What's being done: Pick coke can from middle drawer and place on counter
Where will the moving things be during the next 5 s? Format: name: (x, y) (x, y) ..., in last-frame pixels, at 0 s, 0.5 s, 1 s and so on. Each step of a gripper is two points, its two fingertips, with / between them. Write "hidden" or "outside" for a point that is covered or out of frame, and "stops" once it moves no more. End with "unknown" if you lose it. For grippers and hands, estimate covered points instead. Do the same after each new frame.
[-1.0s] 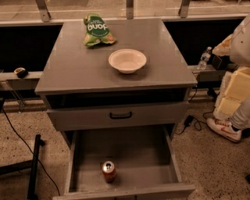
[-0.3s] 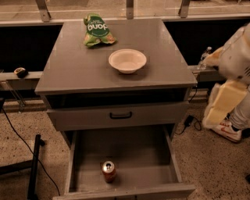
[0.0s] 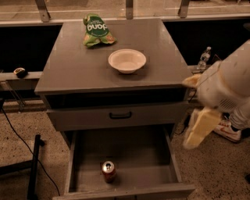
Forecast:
robot gripper: (183, 83)/(187, 146) (175, 93)/(177, 154) (165, 100)/(166, 159) (153, 108)/(152, 163) (141, 115)/(137, 168) (132, 123)/(127, 173) (129, 129)/(122, 176) (127, 135)/(118, 180) (117, 149)/(110, 188) (113, 154)/(106, 186) (106, 159)/(102, 176)

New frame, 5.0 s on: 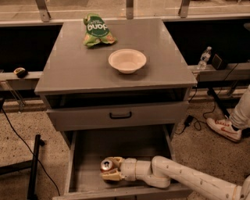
red coke can: (107, 170) (105, 169) (115, 159) (129, 144) (137, 130) (145, 117) (150, 96) (155, 75) (166, 57) (168, 57) (166, 58)
robot gripper: (106, 159)/(102, 176) (104, 158)/(100, 176) (114, 146)/(109, 165) (127, 130)/(122, 149) (135, 117)/(129, 135) (144, 103)/(136, 121) (148, 81)/(140, 101) (155, 58)/(145, 77) (167, 42)/(156, 53) (168, 44)/(158, 51) (168, 44)/(156, 55)

